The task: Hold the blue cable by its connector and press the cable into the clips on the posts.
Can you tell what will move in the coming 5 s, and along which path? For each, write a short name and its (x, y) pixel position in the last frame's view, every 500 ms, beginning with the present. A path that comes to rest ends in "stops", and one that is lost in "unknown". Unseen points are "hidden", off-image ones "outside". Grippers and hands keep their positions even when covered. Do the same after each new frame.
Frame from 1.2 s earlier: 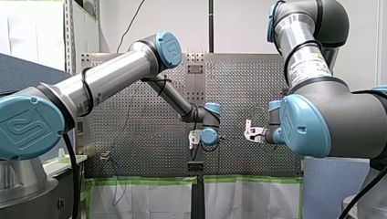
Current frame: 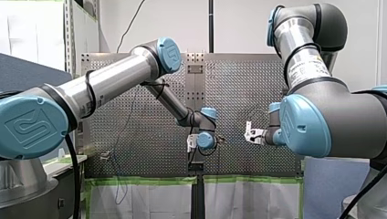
robot's left gripper: (214, 142) (213, 135) (211, 132) (210, 133) (210, 137) (215, 141) (220, 137) (224, 140) stops

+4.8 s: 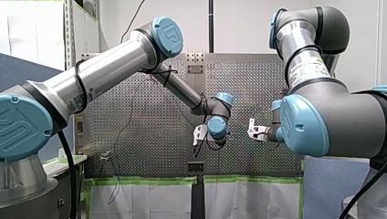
robot's left gripper: (222, 140) (221, 140) (218, 129) (212, 119) (202, 113) (198, 111) (190, 104) (184, 100) (179, 97) stops
robot's right gripper: (256, 136) (256, 136) (256, 135) (256, 135) (257, 136) (258, 134) (261, 129) (260, 122) stops

